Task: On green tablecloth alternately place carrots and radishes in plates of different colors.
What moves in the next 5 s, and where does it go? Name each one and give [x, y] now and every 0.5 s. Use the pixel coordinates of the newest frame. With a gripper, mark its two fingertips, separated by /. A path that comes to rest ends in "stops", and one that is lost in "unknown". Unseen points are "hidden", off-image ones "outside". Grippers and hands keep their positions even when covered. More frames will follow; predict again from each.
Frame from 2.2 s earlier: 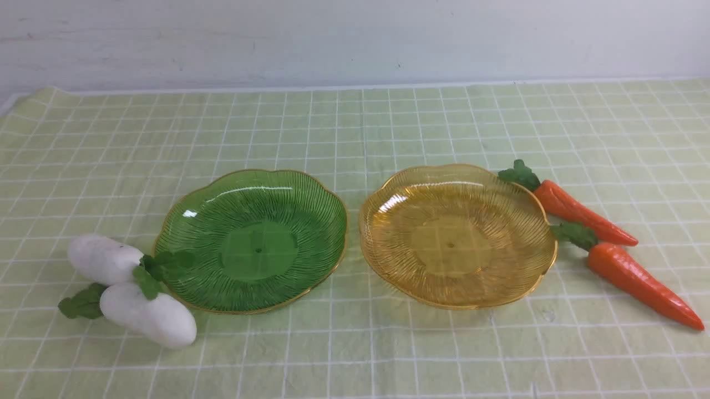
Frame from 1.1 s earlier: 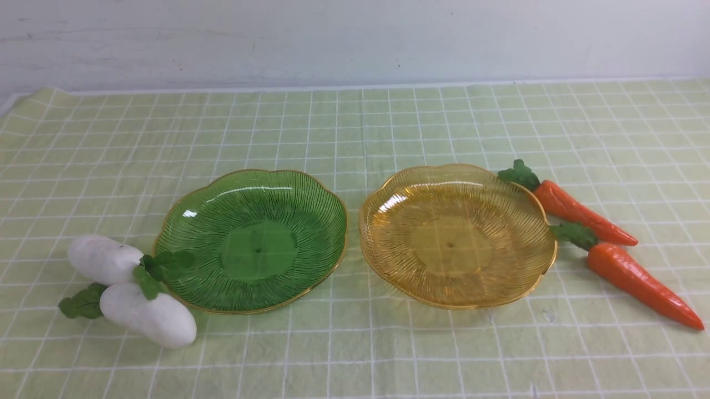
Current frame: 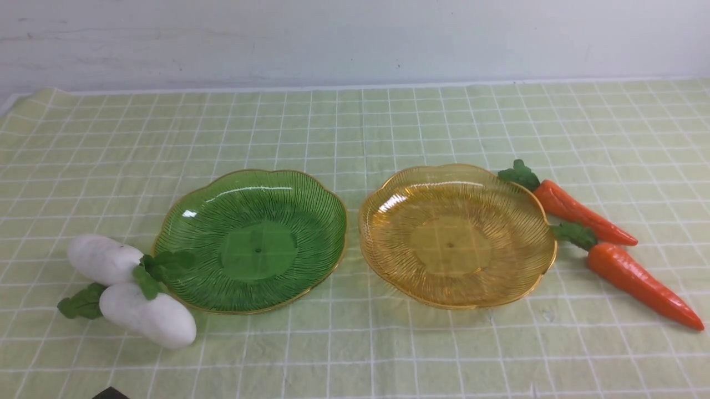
orange carrot: [636, 279] [636, 279] [636, 279] [636, 279] [636, 279] [616, 225] [510, 210] [446, 230] [443, 239] stops
orange carrot: [569, 207] [569, 207] [569, 207] [569, 207] [569, 207] [579, 200] [586, 195] [586, 195] [587, 195] [563, 203] [523, 216]
robot's left gripper: [118, 398]/[118, 398] [67, 346]/[67, 346] outside [206, 385]/[206, 385] stops
robot's right gripper: outside outside outside [657, 270]/[689, 266] [610, 291]/[646, 277] [647, 250]/[667, 243] [473, 199]/[489, 197] [439, 210]/[478, 195] [564, 164]/[607, 154] [577, 211]/[604, 205] [556, 138]/[573, 140]

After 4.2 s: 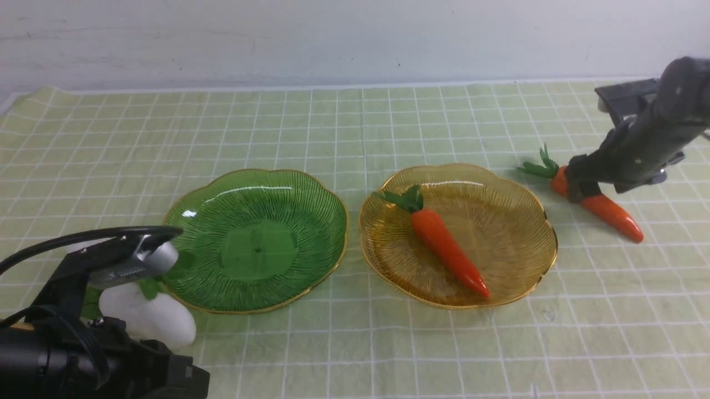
orange carrot: [587, 195] [547, 208] [507, 222] [467, 235] stops
white radish: [136, 311] [136, 311] [136, 311] [136, 311] [136, 311] [136, 311] [136, 311] [136, 311] [133, 313] [79, 252] [187, 217]
white radish: [120, 264] [120, 264] [120, 264] [120, 264] [120, 264] [120, 264] [120, 264] [120, 264] [124, 251] [127, 244] [128, 244]
robot's left gripper: [201, 385]/[202, 385] [201, 385]/[202, 385] [201, 385]/[202, 385] [200, 386]/[202, 385] [180, 382]/[203, 381] [153, 295]/[184, 296] [90, 301]/[125, 284] [114, 320]/[154, 293] [132, 336]/[171, 310] [62, 318]/[113, 297] [185, 227]/[228, 215]
robot's right gripper: [572, 197]/[612, 189] [597, 201]/[614, 196] [510, 152]/[527, 155] [466, 246]/[495, 237] [484, 165]/[526, 157] outside outside outside outside outside outside

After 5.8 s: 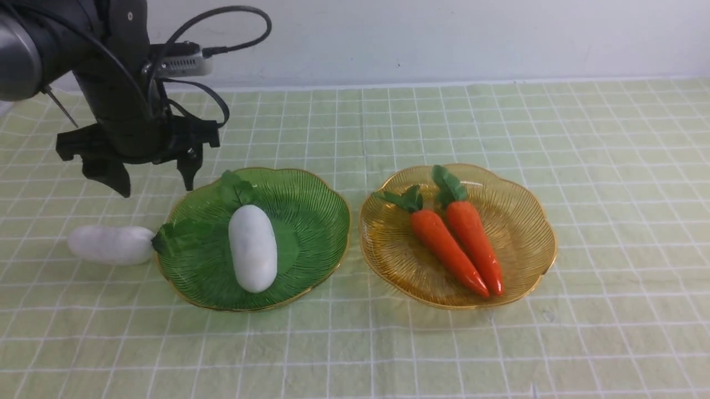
white radish: [251, 239] [230, 247] stops
white radish: [128, 244] [128, 244] [123, 248] [94, 218] [184, 192] [281, 214] [291, 234] [286, 243] stops
robot's left gripper: [130, 187]/[183, 182] [60, 231]/[108, 210] [98, 257]/[137, 234] [65, 243]/[110, 233] [171, 164]/[214, 160] [270, 185]/[310, 188] [266, 187]/[303, 191] [259, 204]/[288, 208] [275, 173]/[275, 173] [288, 156]/[288, 156] [246, 83]/[246, 83]

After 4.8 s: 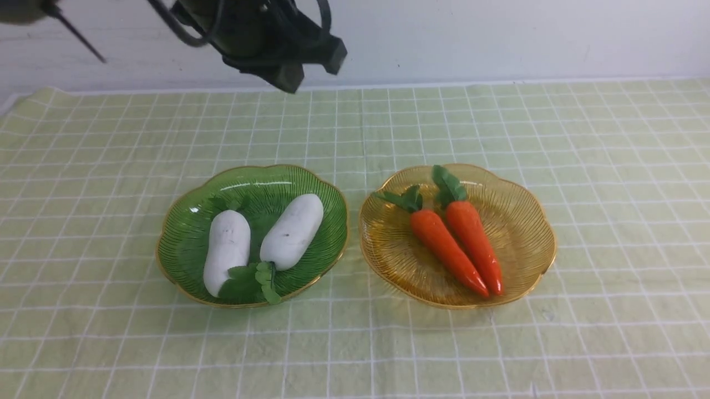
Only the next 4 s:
robot's left gripper: [290, 82]/[290, 82] [156, 178]/[156, 178] [122, 292]/[122, 292] [126, 346]/[126, 346] [47, 389]/[47, 389] outside stops

